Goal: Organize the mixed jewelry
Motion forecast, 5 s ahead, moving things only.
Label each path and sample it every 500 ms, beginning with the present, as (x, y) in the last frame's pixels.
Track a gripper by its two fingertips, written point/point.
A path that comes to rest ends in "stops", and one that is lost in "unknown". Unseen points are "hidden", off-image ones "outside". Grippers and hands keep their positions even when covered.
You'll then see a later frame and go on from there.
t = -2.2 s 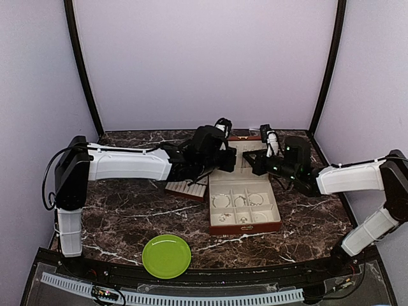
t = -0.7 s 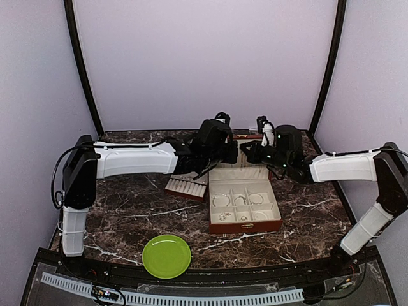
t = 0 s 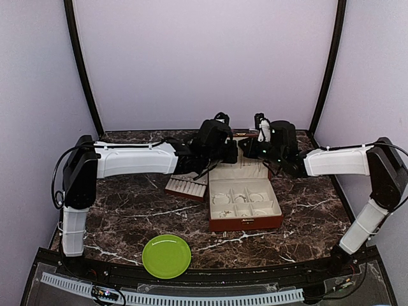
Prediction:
robot's left gripper: (232, 147)/(233, 147) (230, 158)/(236, 159) (218, 143)/(228, 145) (213, 148)/(224, 150) (204, 158)/(216, 160) (204, 159)/(215, 161) (231, 168)/(241, 174) (240, 160)/(245, 163) (238, 160)/(242, 161) (238, 161)/(241, 162) (241, 162)/(244, 163)
robot's right gripper: (240, 143)/(240, 143) (238, 144)/(238, 144) (242, 143)/(242, 143) (241, 142)/(241, 142) (239, 142)/(239, 142) (237, 143)/(237, 143) (243, 141)/(244, 141) (247, 149)/(247, 149) stops

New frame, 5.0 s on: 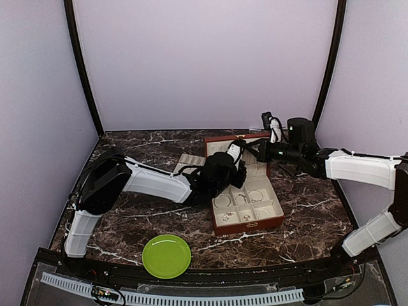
robot's left gripper: (241, 162)/(244, 163) (239, 162)/(243, 164) (240, 163)/(243, 164) (239, 161)/(243, 163) (239, 161)/(242, 162) (240, 157)/(240, 157) (234, 156)/(235, 157) (228, 150)/(229, 151) (227, 149)/(227, 150) (226, 150)/(226, 150) (226, 146)/(227, 146)

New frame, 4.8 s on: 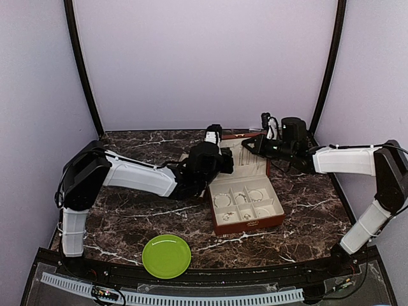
robot's left gripper: (228, 149)/(228, 149) (227, 150)/(228, 150) (228, 156)/(228, 157) (224, 162)/(224, 162) (219, 167)/(220, 167) (217, 167)/(217, 167) (215, 166)/(216, 166) (212, 166)/(213, 166) (212, 166)/(212, 166) (214, 167)/(215, 167) (212, 162)/(212, 162)
robot's right gripper: (243, 143)/(243, 143) (243, 154)/(247, 155) (237, 146)/(241, 146) (231, 145)/(235, 144) (231, 147)/(236, 145) (228, 147)/(233, 145) (229, 149)/(232, 147) (233, 164)/(233, 163) (264, 163)/(272, 162) (262, 186)/(271, 186) (260, 205)/(269, 205)

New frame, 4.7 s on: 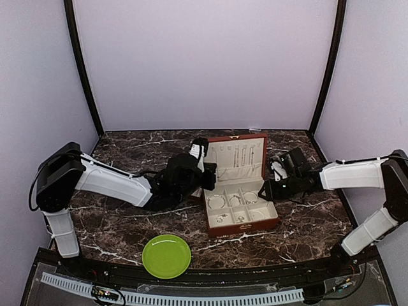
robot's left gripper: (214, 165)/(215, 165) (213, 167)/(213, 167) (222, 166)/(222, 166) (223, 174)/(223, 175) (221, 171)/(221, 171) (222, 170)/(222, 170) (221, 172)/(222, 172) (222, 171)/(222, 171) (221, 171)/(222, 171) (221, 168)/(222, 168) (220, 167)/(221, 167)
robot's right gripper: (259, 195)/(267, 194) (262, 195)/(273, 194) (248, 168)/(257, 161) (233, 166)/(240, 155) (227, 162)/(235, 148) (225, 161)/(232, 147) (222, 161)/(228, 147) (221, 160)/(226, 148) (222, 164)/(227, 154) (225, 169)/(233, 155) (228, 177)/(235, 170)

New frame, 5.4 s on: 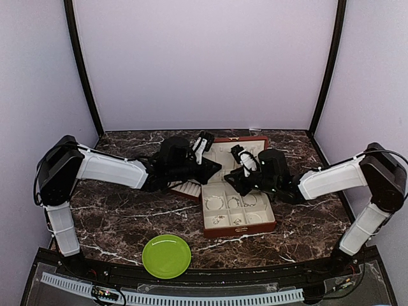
thin chain necklace: (222, 174) (222, 174) (221, 174) (223, 168) (227, 162) stops
robot's left gripper: (220, 167)/(220, 167) (220, 166)/(220, 166) (220, 166)/(220, 166) (219, 163)/(219, 163) (218, 158)/(219, 158) (219, 152)/(220, 152) (219, 152)/(220, 152) (217, 154)/(224, 156) (213, 149)/(222, 151) (208, 151)/(217, 154) (163, 156)/(174, 155)
robot's right gripper: (225, 178)/(230, 174) (222, 177)/(227, 173) (220, 177)/(224, 174) (225, 166)/(225, 166) (234, 154)/(234, 153) (235, 147)/(235, 147) (233, 148)/(233, 148) (232, 148)/(234, 148) (232, 148)/(238, 146) (245, 152)/(257, 147) (265, 157)/(278, 155)

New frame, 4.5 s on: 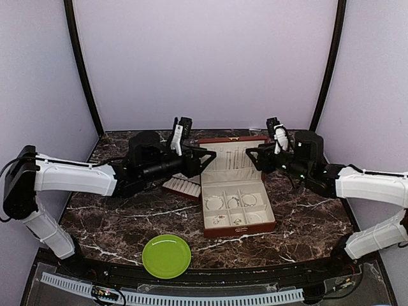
ring and earring tray: (187, 177) (187, 177) (187, 177) (187, 177) (187, 177) (184, 178) (174, 183) (161, 190) (158, 203) (178, 220) (202, 234)
robot's left gripper: (206, 150)/(215, 154) (162, 157)/(172, 156) (177, 150)/(184, 150) (179, 155)/(185, 156) (180, 157)/(183, 157) (181, 157)/(182, 158) (177, 161)/(178, 161) (163, 164)/(164, 165) (166, 172)/(167, 173) (190, 187)/(190, 188) (217, 203)/(218, 205)
robot's right gripper: (247, 151)/(259, 147) (266, 158)/(279, 156) (270, 163)/(284, 163) (267, 169)/(281, 168) (268, 167)/(282, 166) (270, 165)/(284, 164) (272, 165)/(286, 165) (274, 163)/(288, 163) (271, 166)/(285, 165) (261, 178)/(271, 176) (244, 199)/(253, 197)

